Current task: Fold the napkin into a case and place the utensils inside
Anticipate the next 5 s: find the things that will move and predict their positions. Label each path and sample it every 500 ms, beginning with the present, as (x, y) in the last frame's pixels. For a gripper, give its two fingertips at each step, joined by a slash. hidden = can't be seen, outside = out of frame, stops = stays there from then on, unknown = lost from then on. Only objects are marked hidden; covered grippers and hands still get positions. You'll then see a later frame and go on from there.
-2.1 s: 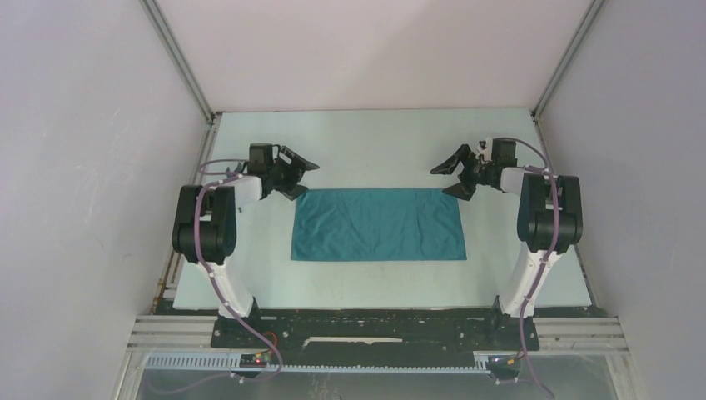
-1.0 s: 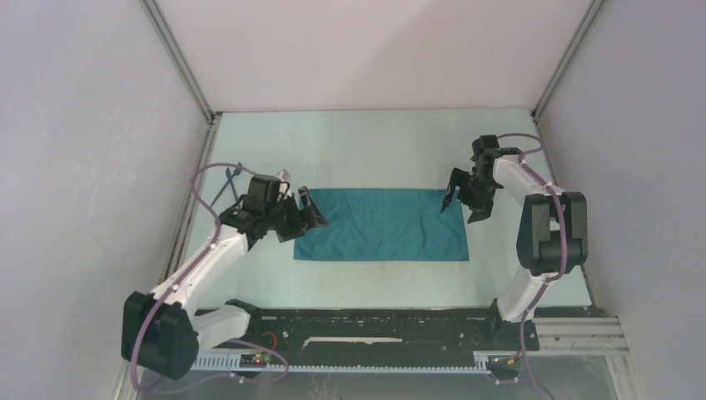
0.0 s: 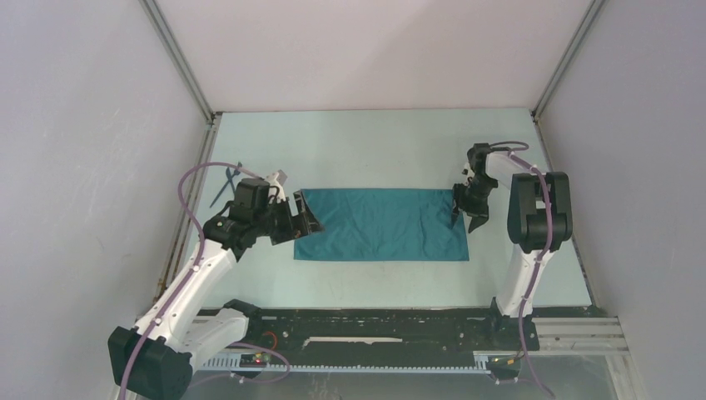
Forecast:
teal cloth napkin: (381, 224) (381, 224) (381, 224) (384, 224) (403, 224) (393, 225) (378, 226) (373, 225) stops
robot's right gripper: (452, 228)/(468, 231) (456, 231)/(464, 232) (460, 231)/(460, 231) (465, 229)/(465, 229) (490, 220)/(490, 220) (433, 219)/(433, 219) (375, 226)/(375, 226) (352, 225)/(352, 225) (341, 227)/(341, 227) (335, 230)/(335, 230) (333, 231)/(333, 231)

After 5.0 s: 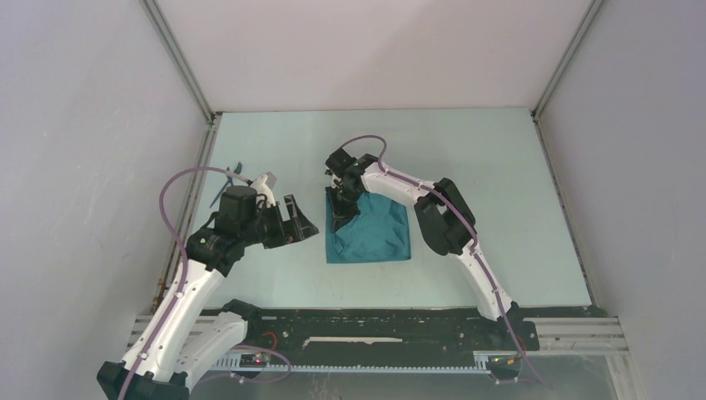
robot's left gripper: (293, 235)/(316, 229) (292, 235)/(315, 229) (299, 239)/(321, 232) (315, 252)/(327, 248) (322, 256)/(329, 253) (328, 253)/(329, 253) (331, 254)/(331, 254) (331, 257)/(331, 257) (328, 258)/(330, 257) (328, 258)/(330, 257) (331, 239)/(341, 236)
robot's right gripper: (333, 231)/(333, 231) (323, 231)/(333, 232) (352, 230)/(367, 234) (401, 239)/(417, 242) (411, 242)/(427, 246) (409, 243)/(427, 247) (401, 251)/(419, 254) (402, 252)/(418, 255) (403, 254)/(415, 255) (401, 252)/(415, 253) (394, 242)/(411, 246)

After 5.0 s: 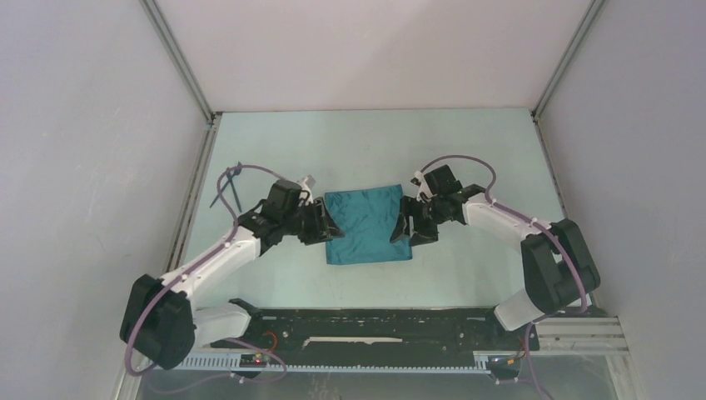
robot's left gripper: (333, 238)/(343, 235) (333, 256)/(346, 251) (327, 254)/(341, 248) (323, 255)/(341, 249) (332, 199)/(345, 185) (333, 192)/(344, 177) (327, 185)/(339, 171) (340, 183)/(354, 170) (334, 197)/(347, 184) (324, 191)/(339, 178) (265, 204)/(286, 193)
robot's right gripper: (391, 241)/(408, 245) (388, 247)/(401, 254) (393, 244)/(405, 251) (394, 243)/(407, 251) (373, 187)/(384, 200) (372, 182)/(381, 196) (378, 180)/(386, 194) (383, 176)/(390, 191) (392, 180)/(402, 193) (380, 249)/(398, 253) (329, 255)/(335, 249)

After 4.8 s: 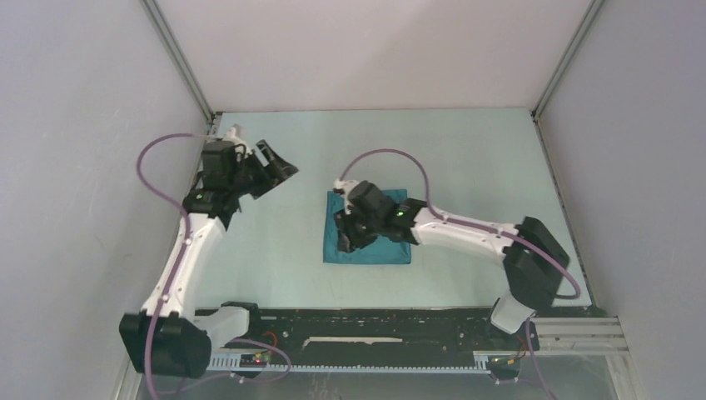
robot's left gripper: (279, 181)/(297, 169) (264, 219)/(285, 207) (264, 218)/(285, 206) (265, 218)/(285, 206) (266, 218)/(286, 206) (266, 218)/(286, 206) (269, 221)/(288, 209) stops
robot's right gripper: (341, 247)/(352, 241) (330, 263)/(338, 255) (327, 264)/(335, 255) (327, 263)/(330, 260) (330, 260)/(330, 260) (331, 257)/(331, 257) (348, 231)/(348, 231) (371, 213)/(371, 213) (387, 199)/(387, 199) (396, 196)/(396, 196) (399, 195)/(399, 195)

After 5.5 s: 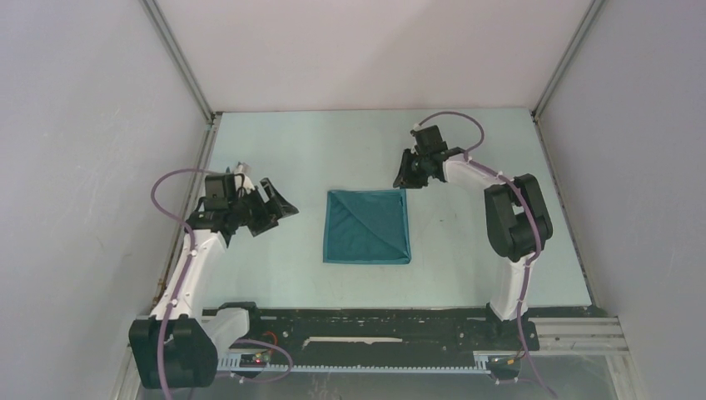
teal cloth napkin: (366, 228) (366, 228) (366, 228) (366, 228) (366, 228) (366, 228) (366, 228) (366, 228) (367, 227) (372, 220) (378, 216)
robot's left gripper: (278, 222)/(296, 210) (332, 203)/(337, 197) (342, 181)/(342, 180) (343, 187)/(343, 187) (340, 191)/(340, 191) (341, 190)/(341, 190) (341, 188)/(341, 188) (329, 170)/(338, 157) (312, 210)/(325, 199) (313, 190)/(325, 179) (317, 190)/(332, 180)
robot's right gripper: (396, 185)/(401, 186) (376, 214)/(391, 219) (372, 219)/(383, 227) (370, 220)/(380, 229) (370, 224)/(380, 232) (380, 240)/(390, 249) (394, 244)/(405, 252) (399, 250)/(417, 257) (402, 258)/(409, 262) (421, 243)/(421, 243) (431, 218)/(431, 218)

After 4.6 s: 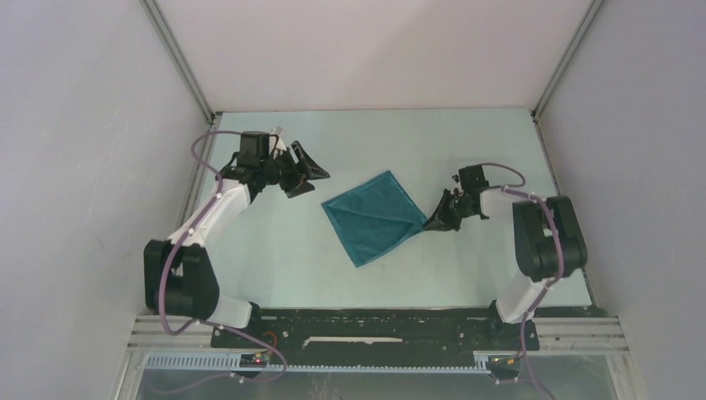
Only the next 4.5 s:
teal cloth napkin: (374, 218) (379, 214) (382, 209) (385, 216) (390, 226) (392, 231) stops
robot's left gripper: (315, 187)/(328, 175) (321, 191)/(337, 182) (325, 207)/(341, 199) (335, 218)/(340, 215) (360, 270)/(365, 266) (353, 211)/(358, 209) (350, 217)/(353, 216) (347, 214)/(351, 213) (346, 210)/(346, 210) (343, 208)/(343, 208)
robot's right gripper: (426, 228)/(426, 228) (431, 205)/(433, 205) (435, 181)/(448, 185) (400, 217)/(414, 218) (395, 233)/(409, 234) (377, 241)/(392, 242) (374, 242)/(387, 245) (372, 240)/(385, 243) (370, 240)/(382, 243) (352, 246)/(364, 249)

